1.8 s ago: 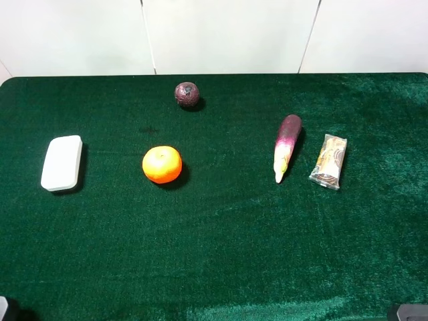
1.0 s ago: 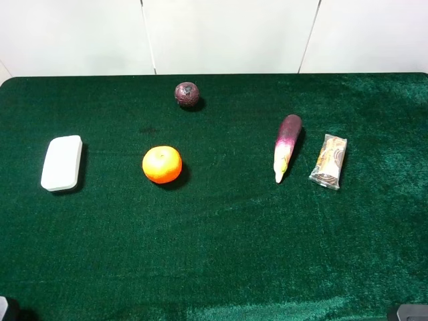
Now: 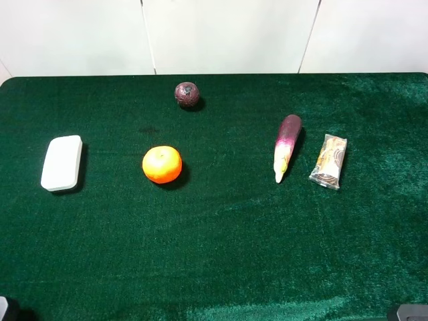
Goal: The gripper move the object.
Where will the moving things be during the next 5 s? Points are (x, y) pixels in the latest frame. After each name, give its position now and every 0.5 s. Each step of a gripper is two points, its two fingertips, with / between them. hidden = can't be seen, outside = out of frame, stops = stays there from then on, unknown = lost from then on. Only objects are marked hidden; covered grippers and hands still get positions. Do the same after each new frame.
black robot gripper: outside outside (387, 109)/(424, 119) (356, 117)/(415, 127) (334, 126)/(390, 136) (322, 136)/(374, 146) (315, 146)/(364, 155) (312, 156)/(359, 164) (314, 161)/(353, 167) (325, 162)/(342, 164) (328, 162)/(339, 162)

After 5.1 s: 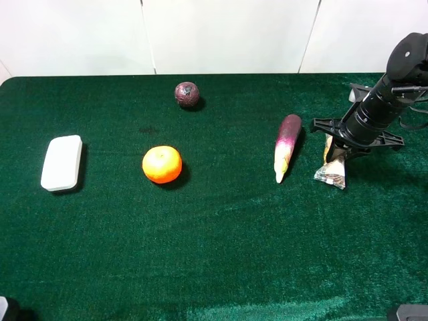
wrapped snack bar: (333, 161) (340, 149) (347, 135) (335, 108) (320, 77) (283, 66) (244, 60) (226, 71) (215, 85) (214, 97) (217, 101)
black robot gripper: (328, 162)/(339, 162) (333, 149)/(345, 150) (340, 135)/(353, 136) (328, 107)/(340, 107) (312, 75)/(325, 76) (276, 66)/(287, 66) (238, 60)/(248, 61) (221, 70)/(230, 71) (210, 83)/(218, 83) (209, 95)/(218, 95) (209, 96)/(221, 96)

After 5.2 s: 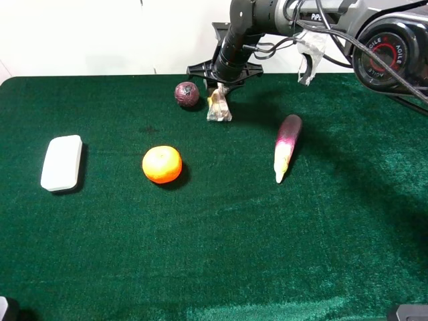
black robot gripper: (208, 96)/(223, 96) (197, 97)/(235, 94) (200, 81)/(241, 77) (203, 61)/(249, 57) (222, 42)/(274, 37) (267, 48)/(328, 39) (342, 67)/(408, 54) (415, 99)/(427, 84) outside outside outside

